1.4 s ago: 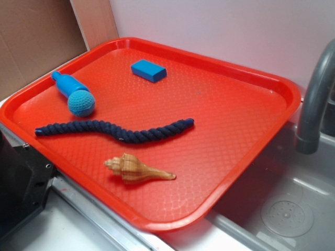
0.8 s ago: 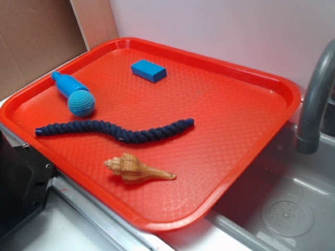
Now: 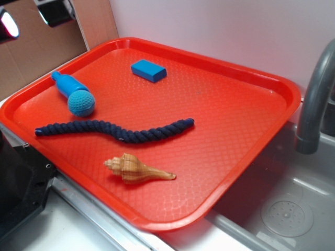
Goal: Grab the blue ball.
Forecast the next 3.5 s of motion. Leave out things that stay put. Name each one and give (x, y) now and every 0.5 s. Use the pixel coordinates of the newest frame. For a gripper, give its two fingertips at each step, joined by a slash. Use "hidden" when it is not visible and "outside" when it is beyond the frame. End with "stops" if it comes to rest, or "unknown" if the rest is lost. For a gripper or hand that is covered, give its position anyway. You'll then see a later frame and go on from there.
blue crocheted ball: (81, 103) (81, 103) (81, 103) (81, 103) (81, 103) (83, 90) (86, 68) (86, 18)
robot's right gripper: (16, 39)/(62, 24) (38, 66)/(81, 53) (53, 86)/(93, 75) (65, 100)/(104, 91) (67, 103)/(101, 96) (74, 103)/(94, 99) (78, 85)/(96, 82) (86, 17)/(104, 15)

